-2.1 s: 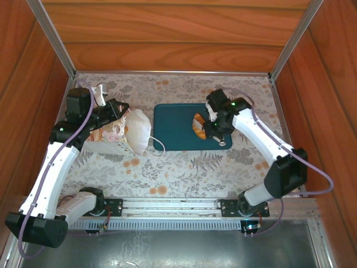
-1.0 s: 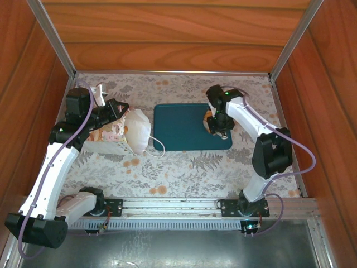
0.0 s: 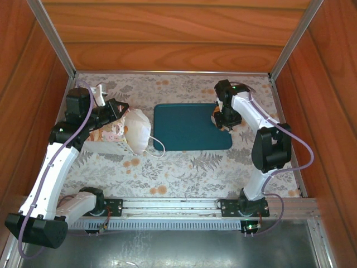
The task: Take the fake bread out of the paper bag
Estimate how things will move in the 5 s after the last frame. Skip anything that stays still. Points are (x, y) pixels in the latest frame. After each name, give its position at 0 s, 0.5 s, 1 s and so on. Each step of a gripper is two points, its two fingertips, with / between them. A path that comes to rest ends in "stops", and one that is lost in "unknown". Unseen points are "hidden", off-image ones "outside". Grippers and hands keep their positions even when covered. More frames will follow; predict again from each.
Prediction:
white-tipped tongs: (222, 123) (222, 123) (223, 122) (224, 122) (211, 130) (184, 138) (156, 147) (141, 149) (136, 147) (140, 147) (137, 146)
robot's left gripper: (128, 105)/(128, 105) (128, 105)/(128, 105) (128, 105)/(128, 105) (127, 105)/(127, 105) (124, 106)/(124, 106) (120, 109)/(120, 109) stops
robot's right gripper: (221, 128)/(232, 125) (222, 128)/(233, 125) (221, 127)/(233, 124) (220, 125)/(231, 124) (209, 140)/(218, 139) (173, 162)/(179, 158) (149, 160)/(156, 151) (149, 155)/(153, 143) (146, 150)/(150, 139) (147, 153)/(152, 143) (139, 151)/(145, 141)

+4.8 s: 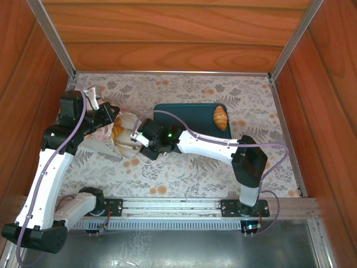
white-tipped tongs: (140, 147) (132, 143) (133, 142) (139, 140) (147, 139) (168, 143) (191, 142) (197, 139) (200, 137) (202, 135) (200, 129)
golden croissant: (115, 130) (115, 132) (116, 131) (120, 129) (126, 128) (151, 126) (182, 128) (188, 129) (188, 130) (188, 129) (194, 124)
robot's left gripper: (119, 108)/(119, 108) (120, 109)/(120, 109) (119, 109)/(119, 109) (120, 109)/(120, 109) (120, 107)/(120, 107) (127, 101)/(127, 101) (125, 104)/(125, 104) stops
robot's right gripper: (143, 153)/(149, 143) (134, 150)/(141, 139) (138, 146)/(143, 138) (141, 142)/(147, 135) (149, 146)/(156, 139) (169, 148)/(177, 141) (196, 146)/(206, 143) (195, 147)/(206, 142) (201, 141)/(212, 133) (203, 141)/(211, 134) (199, 132)/(209, 130)

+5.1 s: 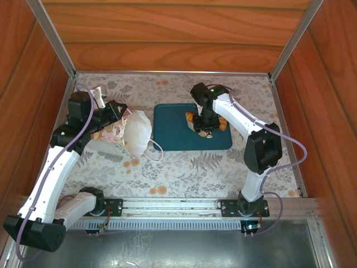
white-tipped tongs: (200, 127) (199, 129) (203, 127) (207, 125) (209, 123) (209, 122) (209, 121) (210, 117) (211, 116) (206, 123) (182, 141)
golden croissant: (196, 122) (193, 126) (197, 125) (202, 123) (205, 122) stops
robot's left gripper: (126, 106)/(126, 106) (129, 106)/(129, 106) (128, 106)/(128, 106) (128, 107)/(128, 107) (128, 107)/(128, 107) (128, 107)/(128, 107) (129, 107)/(129, 107) (129, 107)/(129, 107) (127, 107)/(127, 107) (124, 110)/(124, 110) (119, 115)/(119, 115)
robot's right gripper: (197, 133)/(208, 131) (197, 134)/(210, 132) (200, 132)/(211, 127) (203, 131)/(213, 127) (207, 125)/(218, 124) (206, 125)/(218, 123) (207, 125)/(219, 123) (206, 122)/(219, 120) (210, 116)/(222, 115) (203, 129)/(213, 128) (183, 149)/(190, 146)

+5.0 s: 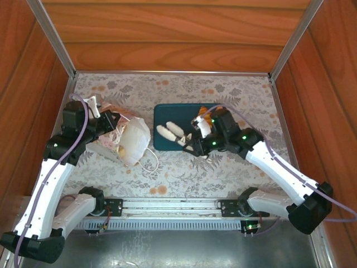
white-tipped tongs: (182, 141) (156, 160) (147, 157) (141, 156) (143, 154) (147, 152) (150, 152) (146, 151) (152, 151) (167, 152) (183, 154)
oblong pastry: (115, 149) (115, 151) (115, 151) (115, 151) (120, 148) (124, 144) (124, 145) (123, 147) (131, 145) (144, 141) (157, 138)
robot's left gripper: (119, 115)/(119, 115) (117, 117)/(118, 117) (117, 115)/(117, 115) (118, 116)/(118, 116) (118, 116)/(118, 116) (117, 115)/(117, 115) (117, 116)/(117, 115) (117, 116)/(117, 116) (119, 115)/(119, 115) (121, 109)/(121, 108) (120, 107)/(120, 107)
robot's right gripper: (183, 149)/(190, 145) (159, 168)/(165, 162) (146, 165)/(153, 158) (143, 167)/(150, 157) (145, 162)/(151, 155) (154, 160)/(161, 154) (157, 158)/(164, 149) (155, 158)/(159, 146) (154, 155)/(157, 147) (161, 159)/(165, 152) (186, 162)/(192, 158)

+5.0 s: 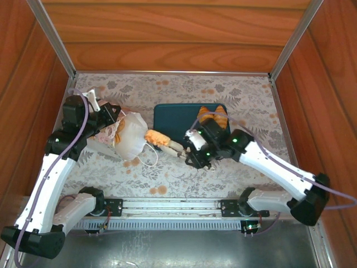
white-tipped tongs: (183, 154) (192, 153) (196, 149) (190, 138) (185, 127) (188, 131) (194, 139) (197, 142) (199, 142) stops
oblong pastry: (157, 138) (172, 137) (177, 135) (179, 134) (181, 133) (186, 137) (192, 143) (194, 142) (195, 142) stops
robot's right gripper: (186, 162)/(192, 158) (193, 160)/(200, 158) (195, 154)/(203, 155) (202, 144)/(212, 145) (185, 130)/(196, 127) (183, 133)/(192, 129) (194, 143)/(202, 138) (197, 146)/(205, 140) (199, 146)/(207, 140) stops

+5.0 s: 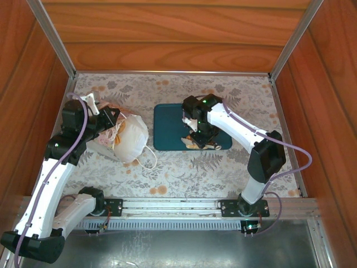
white-tipped tongs: (201, 142) (202, 142) (193, 140) (177, 147) (153, 161) (138, 157) (135, 154) (130, 151) (127, 150) (127, 149) (136, 151)
robot's left gripper: (119, 110)/(119, 110) (119, 110)/(119, 110) (119, 110)/(119, 110) (116, 113)/(116, 113) (112, 116)/(113, 116) (111, 117)/(111, 117) (113, 116)/(113, 116) (117, 116)/(117, 116) (117, 114)/(117, 114) (116, 113)/(116, 113) (113, 113)/(113, 113)
robot's right gripper: (201, 148)/(209, 141) (202, 147)/(210, 140) (196, 141)/(205, 135) (178, 156)/(185, 152) (155, 170)/(160, 163) (145, 166)/(150, 157) (143, 161)/(148, 151) (138, 159)/(144, 150) (134, 157)/(140, 147) (136, 155)/(140, 148) (146, 155)/(151, 148)

